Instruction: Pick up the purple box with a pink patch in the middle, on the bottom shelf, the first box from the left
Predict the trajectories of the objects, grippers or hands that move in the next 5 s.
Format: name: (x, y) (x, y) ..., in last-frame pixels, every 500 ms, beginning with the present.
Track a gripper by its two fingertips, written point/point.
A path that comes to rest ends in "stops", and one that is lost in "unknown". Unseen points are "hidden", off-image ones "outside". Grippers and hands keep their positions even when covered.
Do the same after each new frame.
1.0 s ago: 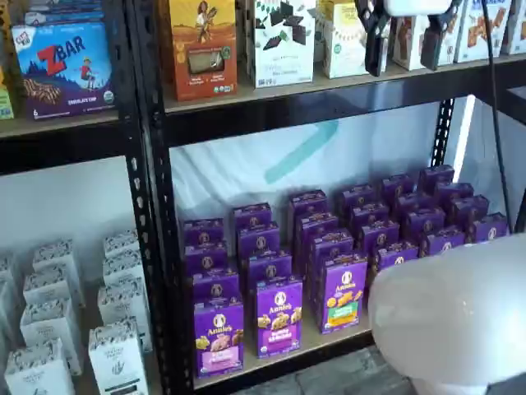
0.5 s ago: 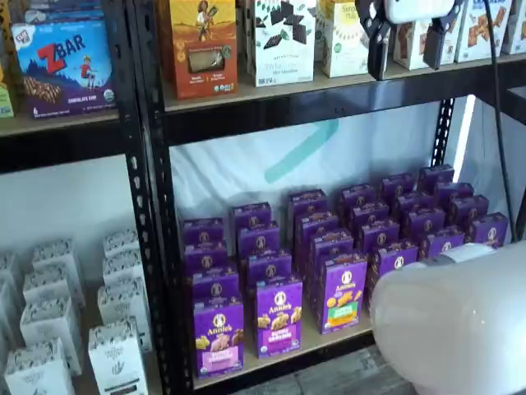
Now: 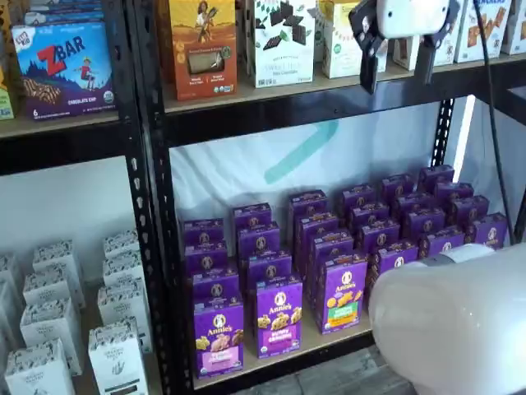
black two-finger gripper: (369, 92)/(424, 83) (356, 127)/(408, 119) (343, 162)/(392, 154) (326, 198)/(373, 189) (303, 234)/(348, 225) (280, 269)/(324, 260) (260, 290)/(303, 281) (246, 300)/(288, 290) (240, 306)/(280, 297) (235, 313)/(273, 304) (231, 313)/(269, 304)

